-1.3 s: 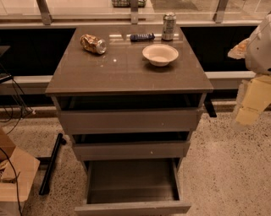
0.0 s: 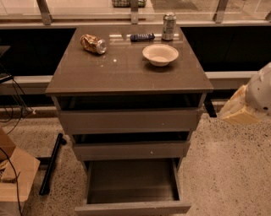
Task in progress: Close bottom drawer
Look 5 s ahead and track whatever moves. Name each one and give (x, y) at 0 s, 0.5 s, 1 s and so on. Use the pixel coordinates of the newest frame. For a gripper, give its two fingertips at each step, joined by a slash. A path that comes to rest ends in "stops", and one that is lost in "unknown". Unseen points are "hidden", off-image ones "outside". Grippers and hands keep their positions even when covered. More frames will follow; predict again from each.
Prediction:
robot gripper: (218, 115)/(223, 119) (216, 124)/(219, 128) (213, 132)/(216, 137) (204, 145)/(206, 151) (186, 168)/(187, 173) (174, 187)/(175, 191) (170, 193)/(172, 198) (167, 200)/(168, 204) (166, 203)/(167, 208) (164, 202)/(165, 207) (163, 204)/(164, 209)

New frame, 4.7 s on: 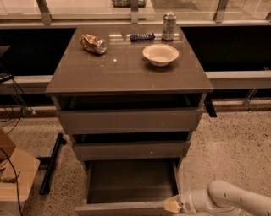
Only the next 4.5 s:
gray drawer: (133, 188) (133, 188) (133, 187) (132, 185) (133, 180) (133, 178) (133, 177) (133, 174) (133, 172) (132, 168)
robot gripper: (163, 202)/(164, 207) (164, 205)/(165, 210) (164, 207)/(165, 211) (163, 206)/(164, 210) (161, 202)/(162, 206) (161, 202)/(162, 206) (159, 196)/(159, 200) (156, 188)/(157, 192) (155, 183)/(155, 186) (158, 178)/(151, 183)

